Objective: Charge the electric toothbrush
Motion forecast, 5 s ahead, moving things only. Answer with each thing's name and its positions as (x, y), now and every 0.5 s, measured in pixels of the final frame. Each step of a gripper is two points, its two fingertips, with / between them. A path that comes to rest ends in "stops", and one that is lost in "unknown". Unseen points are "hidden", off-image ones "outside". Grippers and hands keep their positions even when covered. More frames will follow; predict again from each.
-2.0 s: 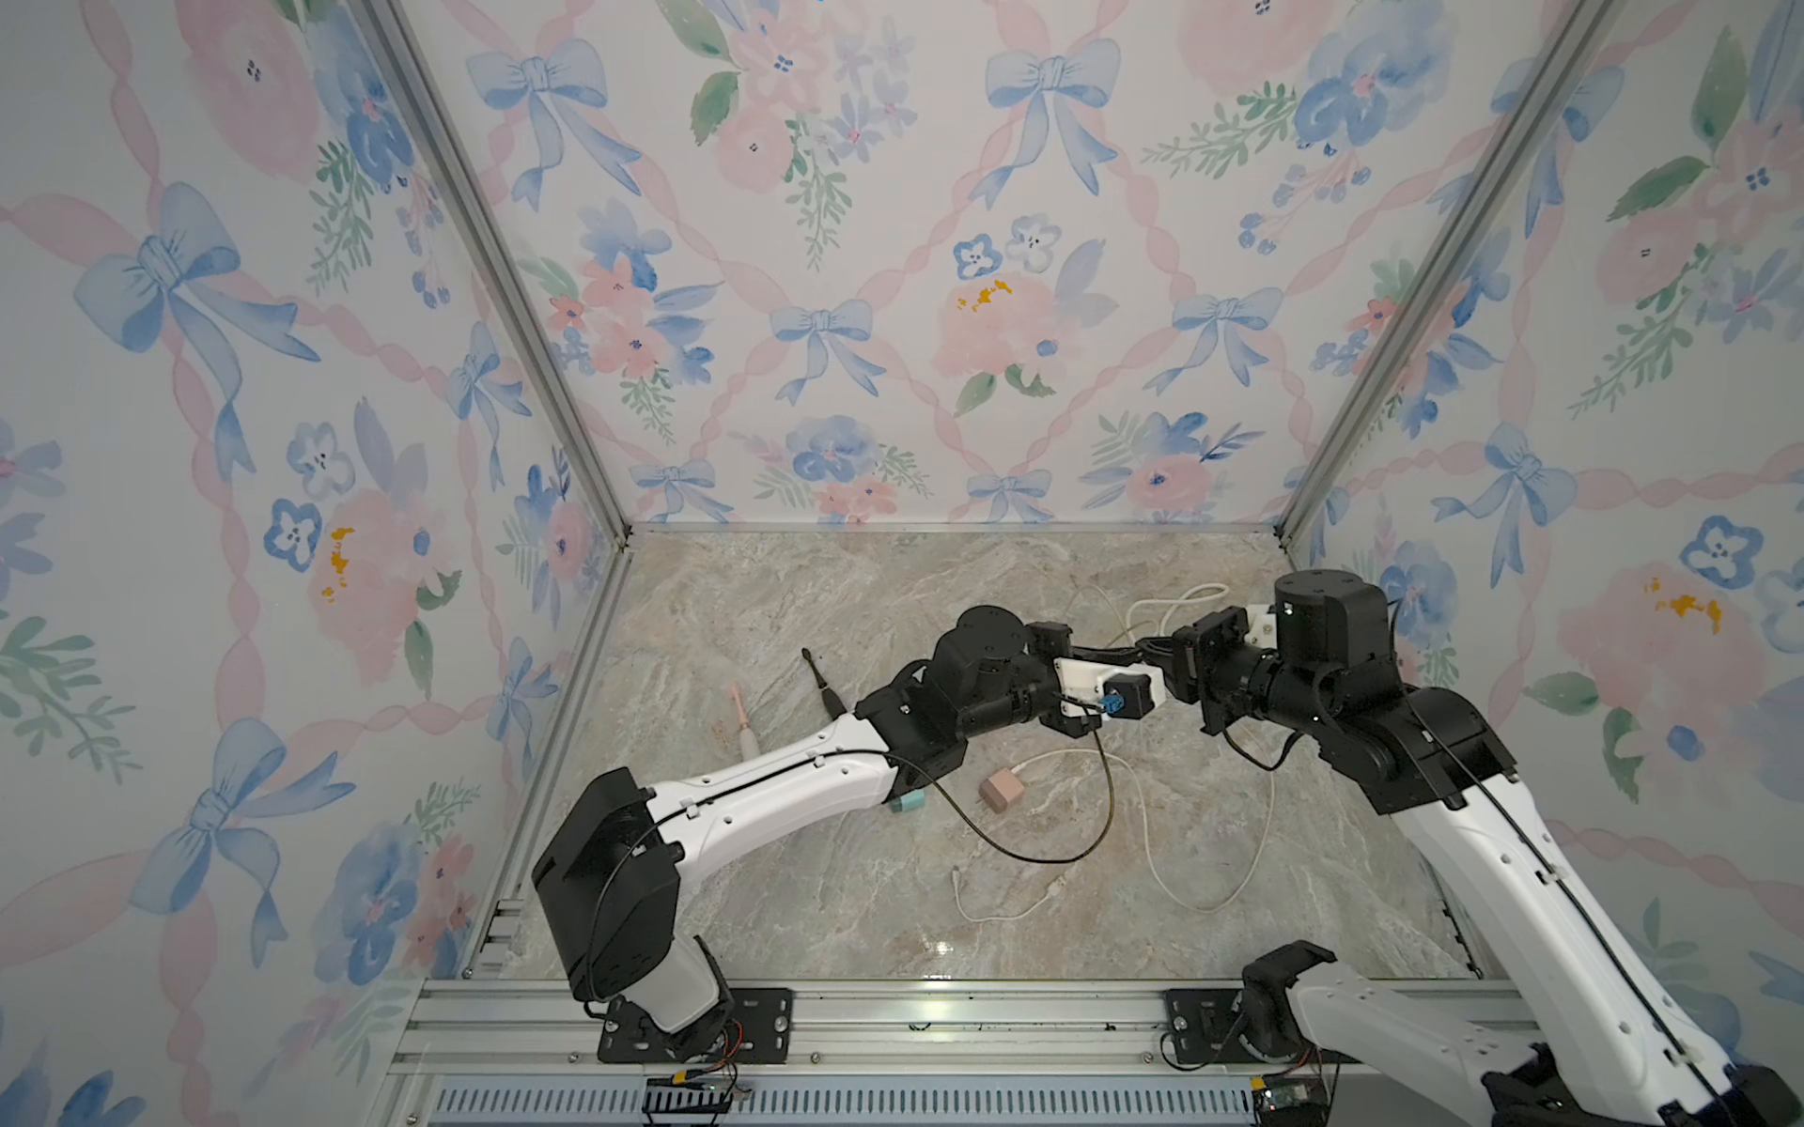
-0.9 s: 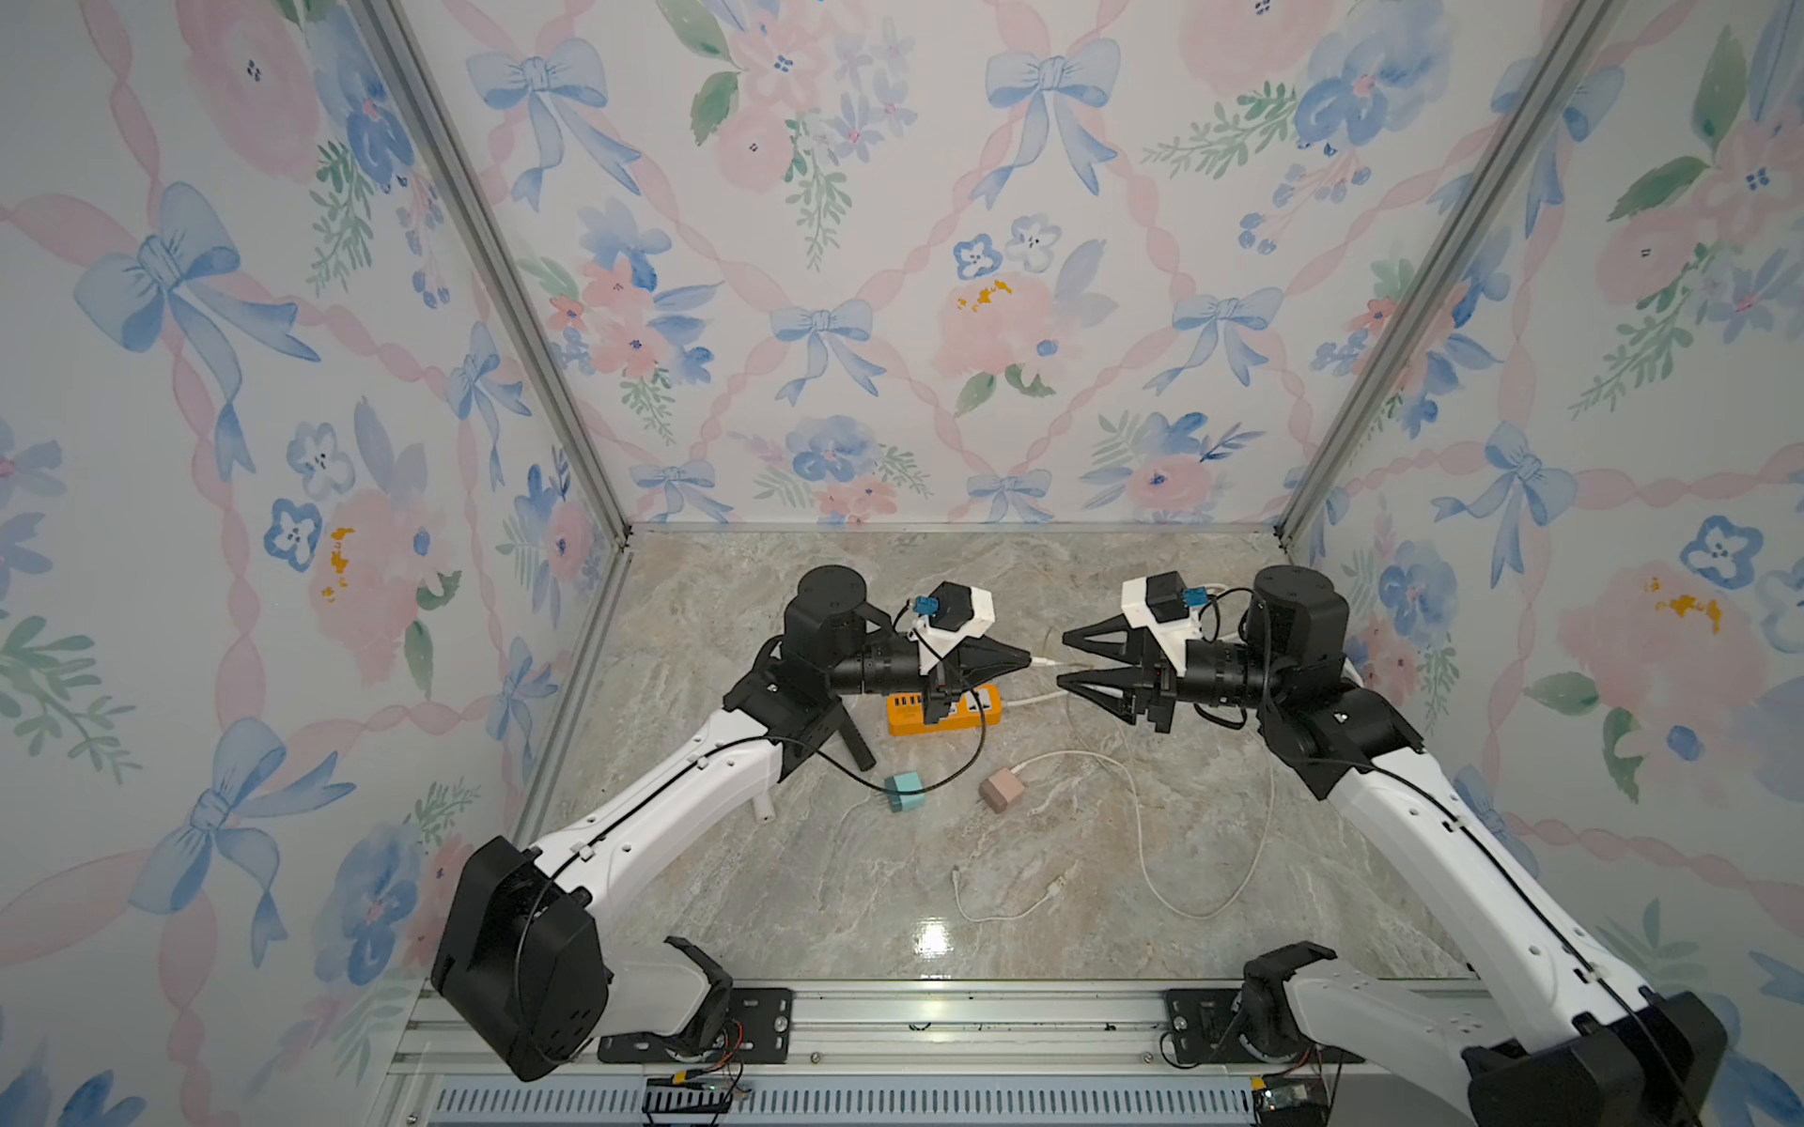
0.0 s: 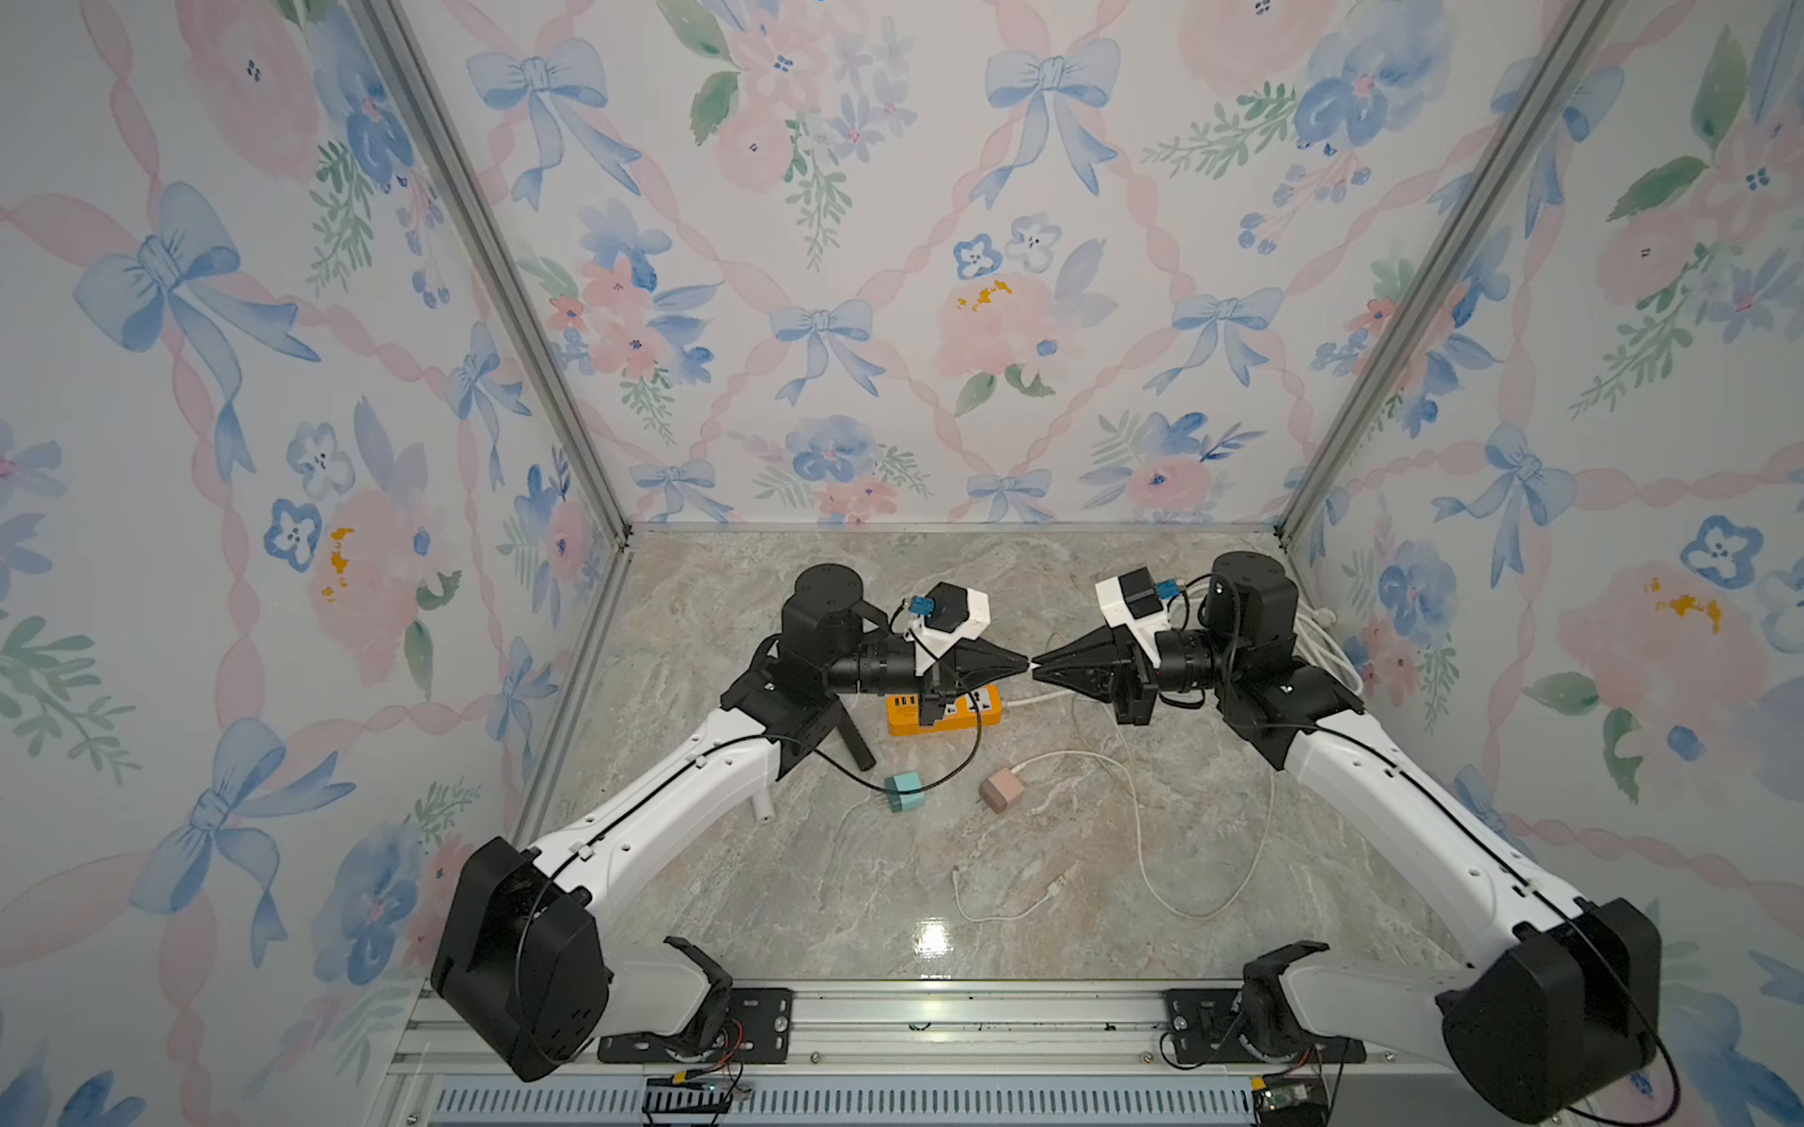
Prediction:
black electric toothbrush: (840, 713) (840, 713) (840, 713) (840, 713) (840, 713) (852, 689) (891, 604) stops
robot's left gripper: (1025, 664)/(1025, 666) (905, 616)/(951, 642) (838, 704)/(863, 686) (823, 713)/(861, 689) (831, 738)/(859, 725) (850, 711)/(863, 702) (902, 627)/(912, 615) stops
robot's right gripper: (1033, 672)/(1033, 670) (1041, 633)/(1042, 632) (1063, 646)/(1065, 646) (1068, 653)/(1069, 653) (1067, 660)/(1068, 660) (1054, 662)/(1055, 663) (953, 690)/(954, 691) (946, 668)/(947, 669) stops

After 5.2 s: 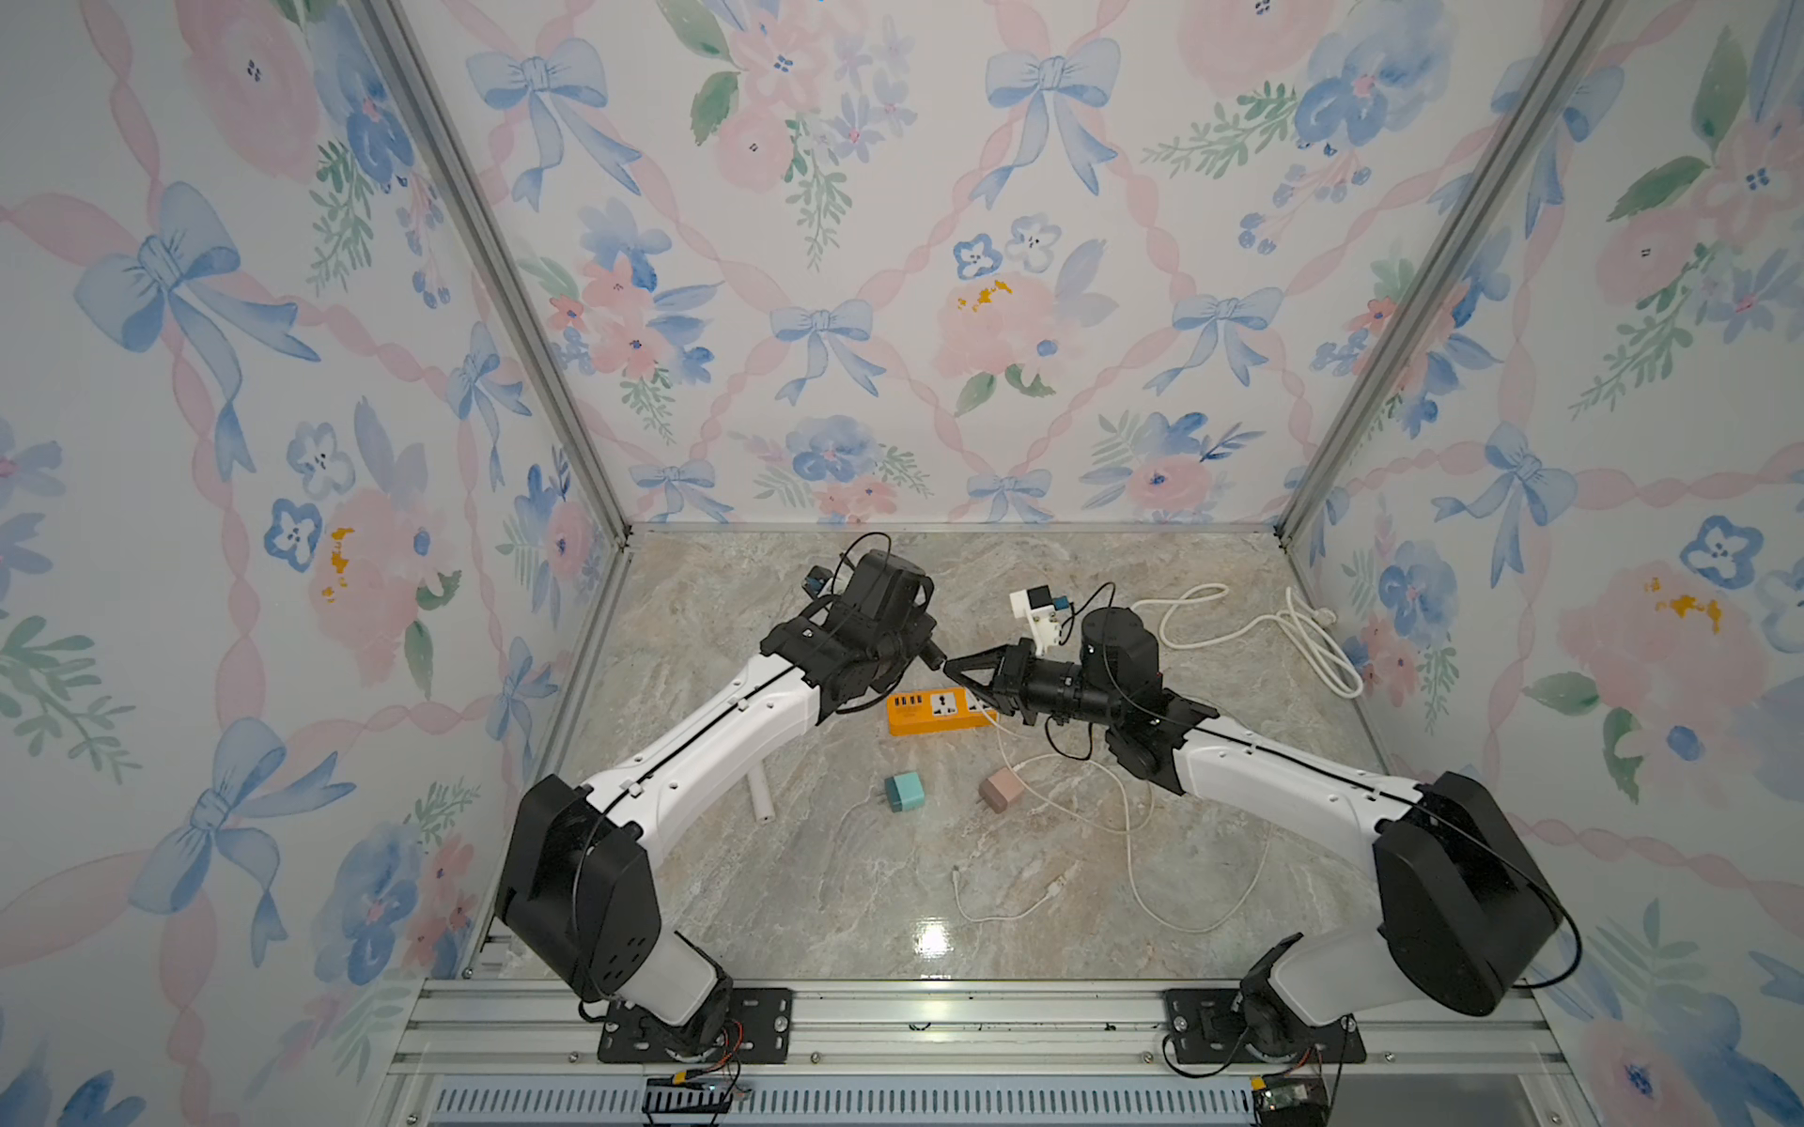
black electric toothbrush: (894, 611) (894, 611) (897, 614) (900, 611) (903, 603) (905, 597) (908, 589) (910, 575) (913, 561) (939, 555) (891, 690)
robot's left gripper: (908, 636)/(917, 624) (909, 635)/(918, 622) (913, 636)/(922, 623) (917, 632)/(926, 619) (919, 626)/(929, 614) (921, 621)/(931, 609) (924, 616)/(934, 604) (922, 612)/(933, 600) (932, 596)/(943, 586) (954, 586)/(965, 576) (895, 715)/(907, 705)
robot's right gripper: (947, 668)/(948, 669) (947, 667)/(948, 667) (950, 671)/(950, 671) (952, 666)/(953, 667) (956, 660)/(957, 661) (958, 655)/(958, 656) (962, 650)/(962, 651) (956, 644)/(957, 645) (961, 629)/(962, 630) (987, 625)/(995, 635) (1069, 636)/(1099, 634)

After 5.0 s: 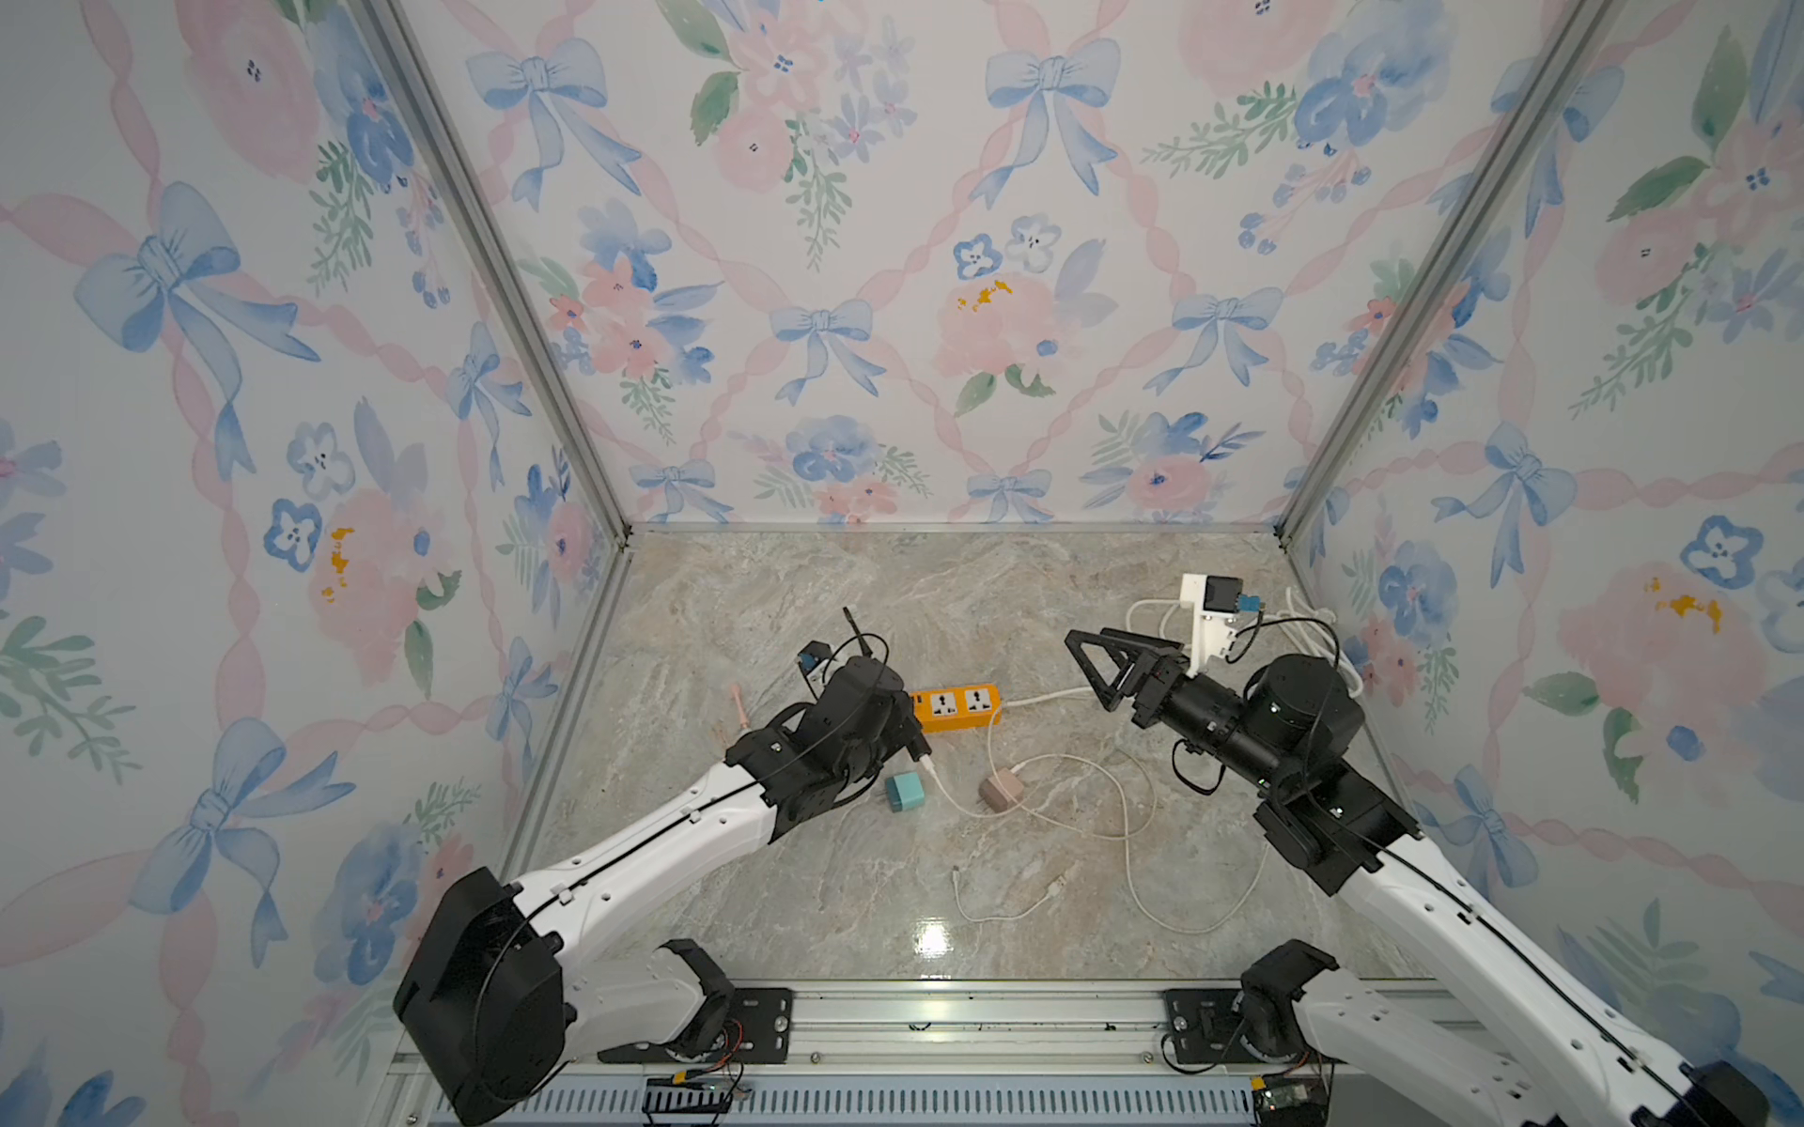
black electric toothbrush: (891, 690) (811, 771) (809, 792) (812, 795) (812, 795) (812, 795) (819, 792) (829, 789) stops
robot's left gripper: (895, 715)/(907, 705) (820, 796)/(831, 785) (806, 822)/(835, 797) (874, 711)/(909, 696) (925, 722)/(958, 718) (923, 722)/(957, 718) (918, 725)/(952, 723) (994, 749)/(1029, 767) (976, 774)/(1003, 796) (976, 766)/(996, 789) (1011, 667)/(1026, 699)
robot's right gripper: (1069, 636)/(1099, 634) (1013, 687)/(1053, 678) (1017, 719)/(1058, 704) (1007, 760)/(1033, 755) (1004, 782)/(1030, 780) (972, 782)/(1010, 785) (1022, 776)/(1054, 777) (1059, 779)/(1108, 788) (1074, 749)/(1125, 761) (1102, 707)/(1144, 732) (1052, 699)/(1078, 715)

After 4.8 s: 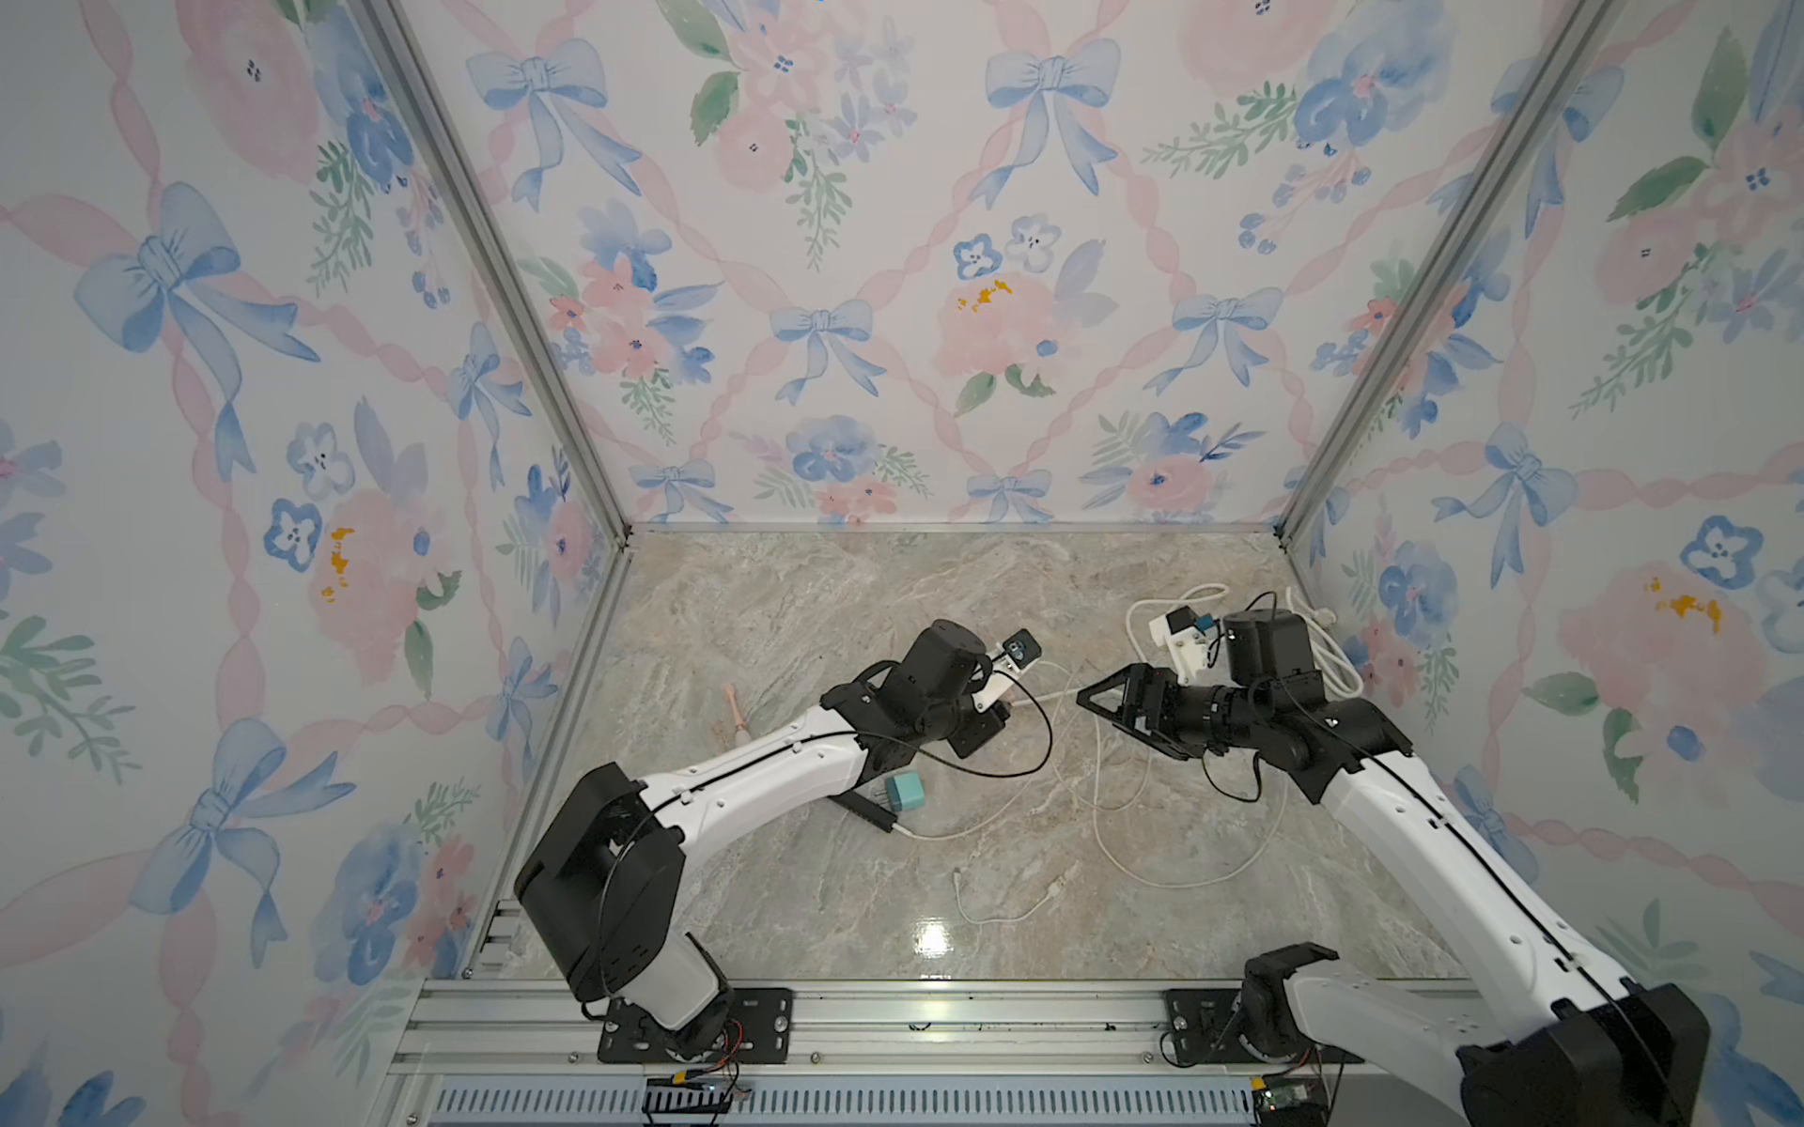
robot's left gripper: (988, 681)/(1008, 708) (1024, 675)/(1036, 708) (1022, 667)/(1034, 702) (1009, 645)/(1038, 727) (798, 584)/(870, 606) (790, 614)/(858, 632) stops
robot's right gripper: (1078, 699)/(1111, 720) (1040, 679)/(1061, 694) (1017, 676)/(1025, 683) (1028, 649)/(1039, 652) (969, 654)/(982, 645) (982, 681)/(983, 665) (976, 696)/(975, 682) (977, 696)/(976, 682) (979, 710)/(977, 695) (982, 716)/(980, 691) (1001, 746)/(1004, 690)

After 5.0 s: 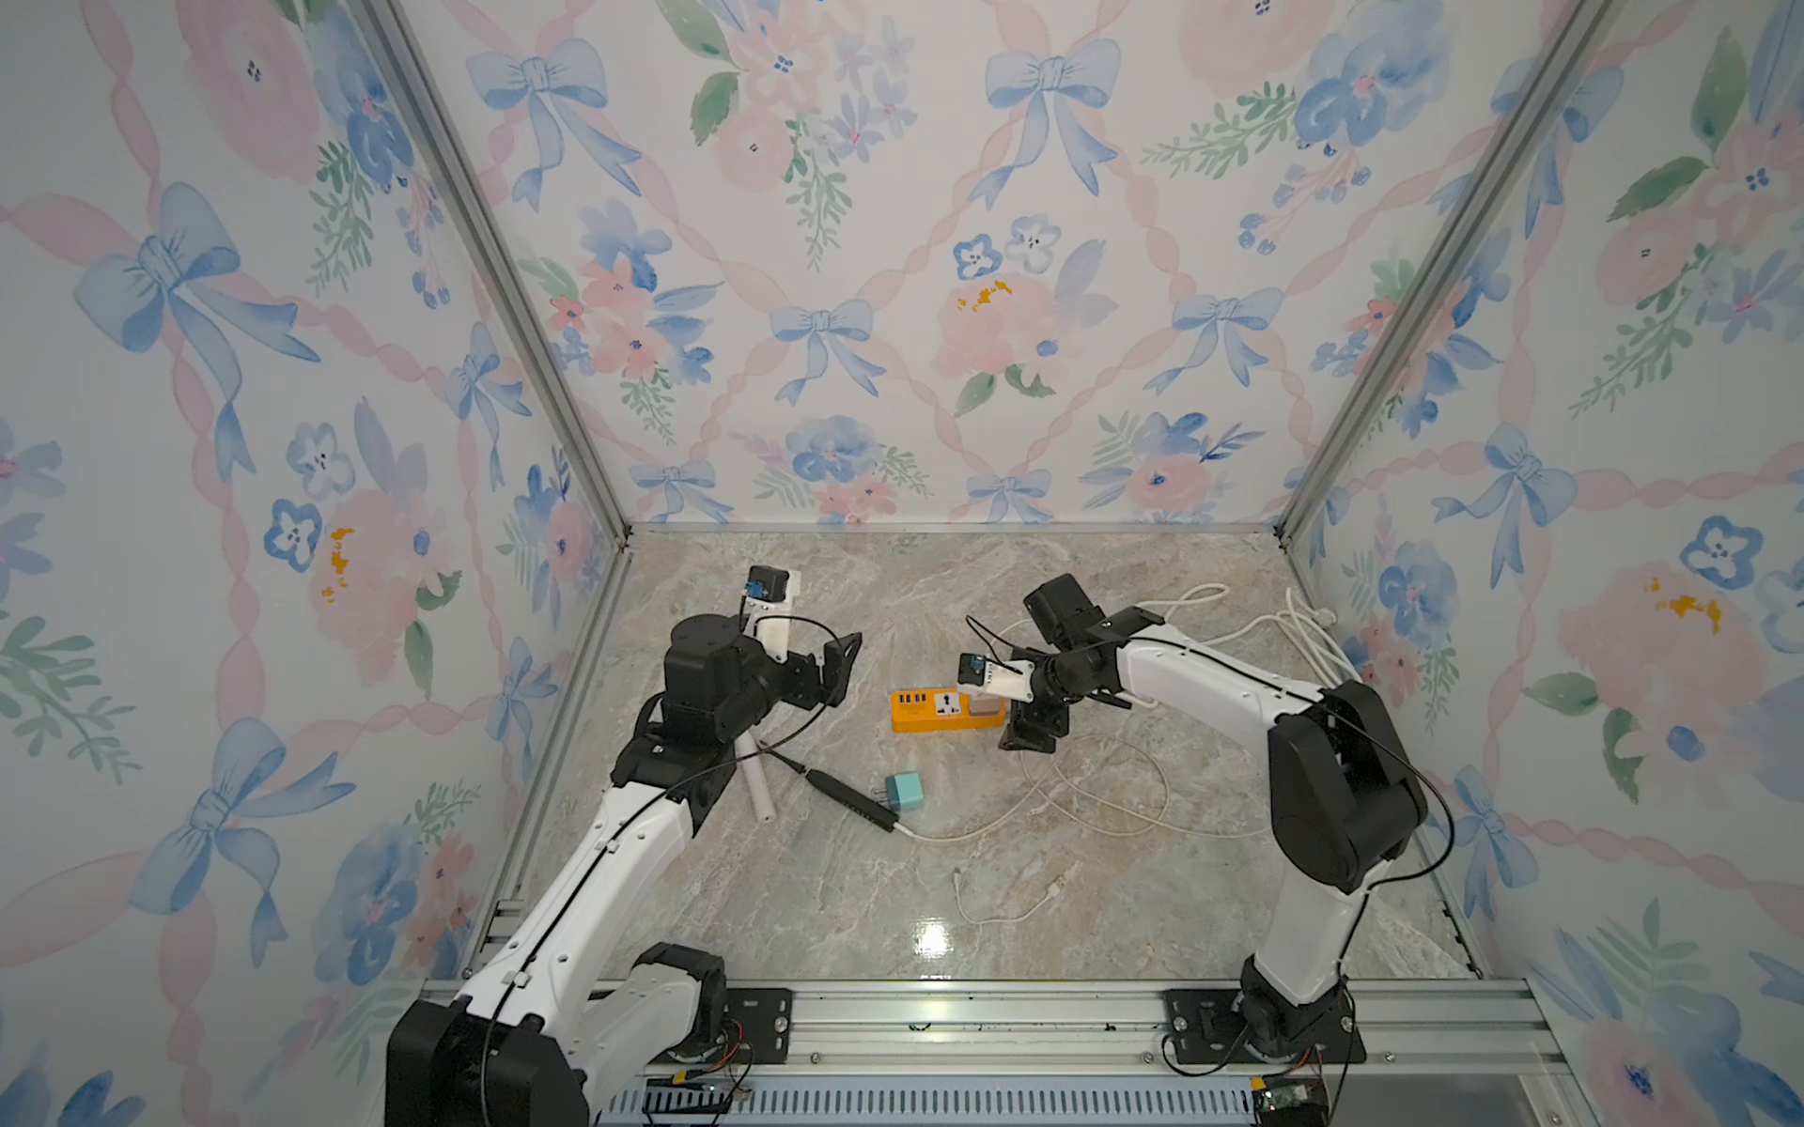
short white USB cable: (1001, 904) (1001, 904) hidden hidden (1001, 904) (1002, 856) (1004, 790) (1006, 723) (1014, 699) stops
robot's left gripper: (792, 617)/(858, 638) (809, 624)/(876, 641) (953, 773)/(1002, 821) (1046, 884)/(1073, 914) (1056, 884)/(1065, 894) (1052, 889)/(1064, 903) (1051, 884)/(1054, 886) (1021, 649)/(1023, 649) (1014, 631)/(1015, 630) (1009, 621)/(1010, 621) (1006, 617)/(1007, 616)
robot's right gripper: (1001, 746)/(1004, 690) (975, 739)/(1004, 706) (1084, 693)/(1120, 722) (1157, 689)/(1192, 722) (1164, 706)/(1204, 737) (1169, 705)/(1210, 736) (1171, 704)/(1211, 734) (1078, 699)/(1095, 707) (1047, 633)/(1041, 636) (1016, 635)/(1010, 636) (1009, 633)/(1008, 633)

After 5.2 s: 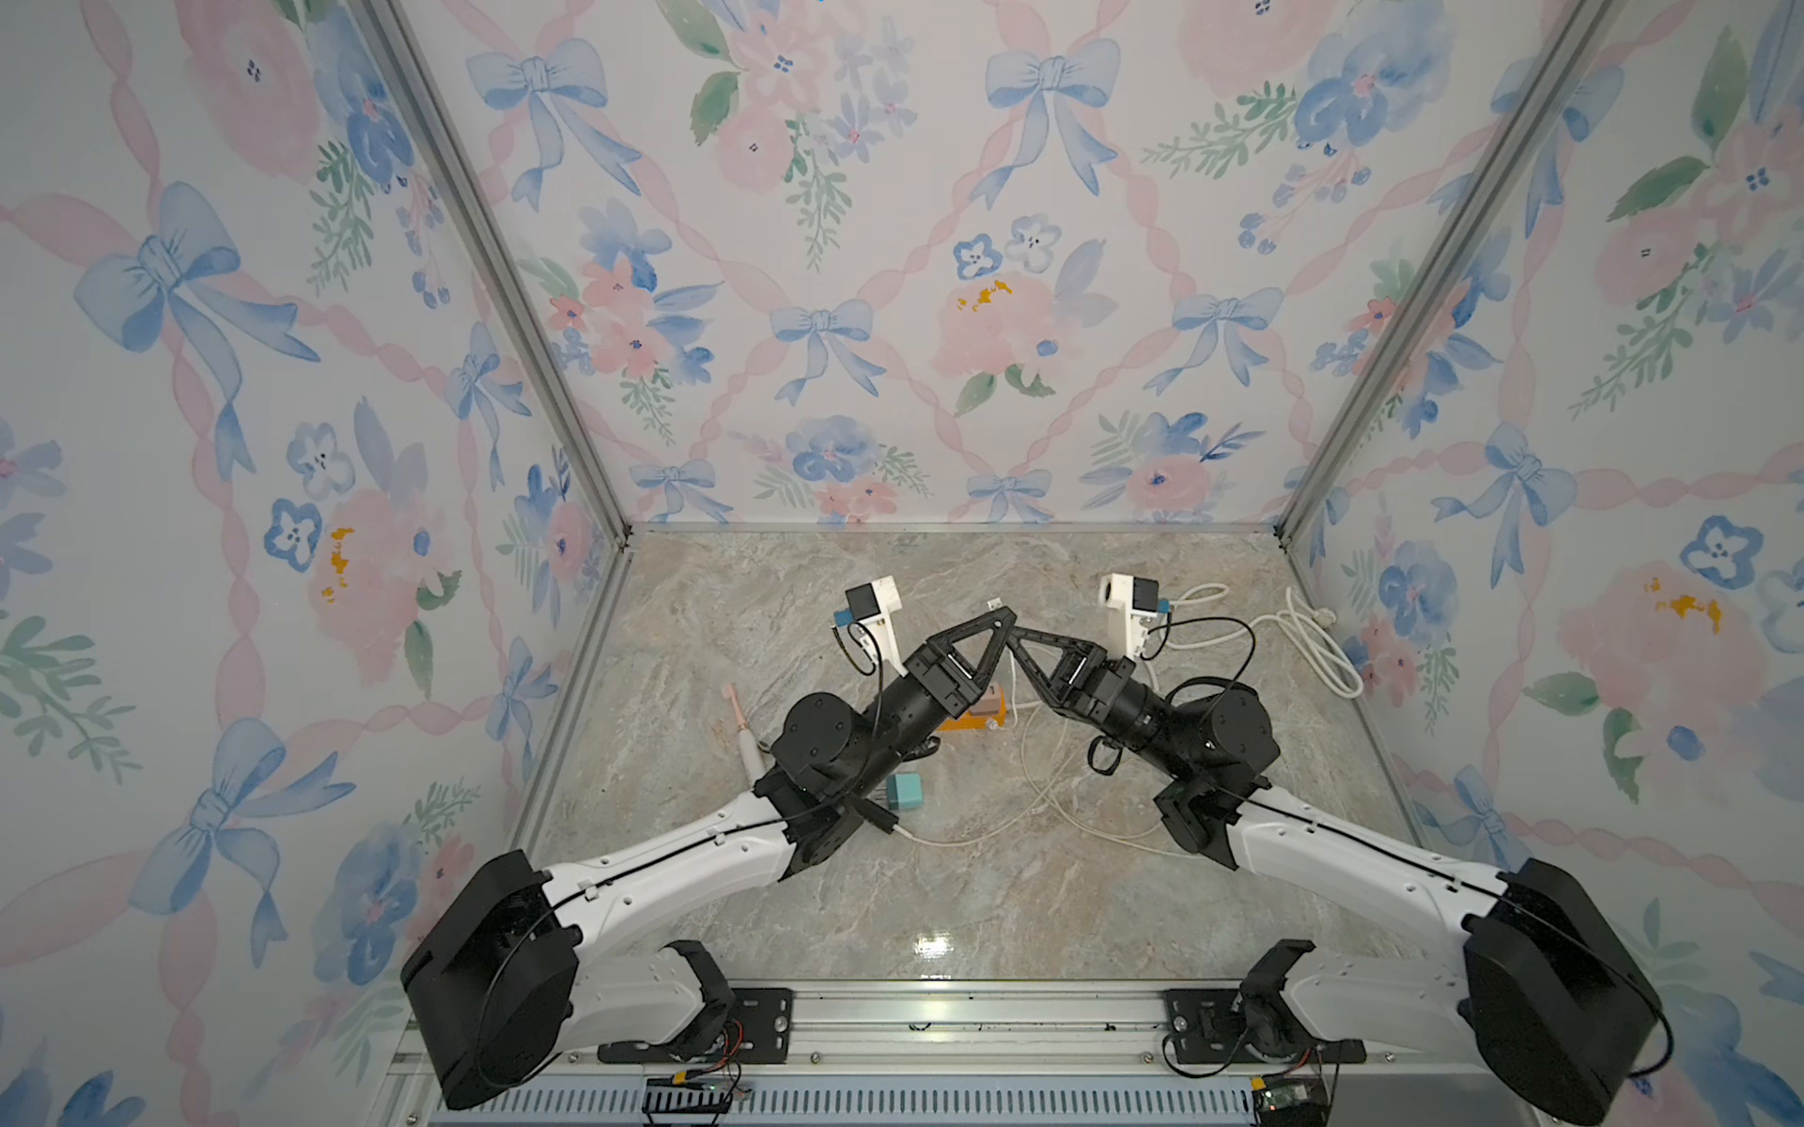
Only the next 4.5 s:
short white USB cable: (1012, 687) (1040, 704) (1065, 741) (1062, 735) stops
robot's left gripper: (1003, 620)/(1012, 614) (972, 594)/(992, 598) (1007, 646)/(1018, 661) (1030, 666)/(1031, 668) (1032, 650)/(1034, 652) stops
robot's right gripper: (1007, 634)/(1007, 634) (1046, 646)/(1046, 646) (1041, 681)/(1040, 681) (1041, 682)/(1040, 682) (1030, 666)/(1026, 667) (1036, 647)/(1033, 648) (1040, 635)/(1035, 636) (1039, 647)/(1035, 647) stops

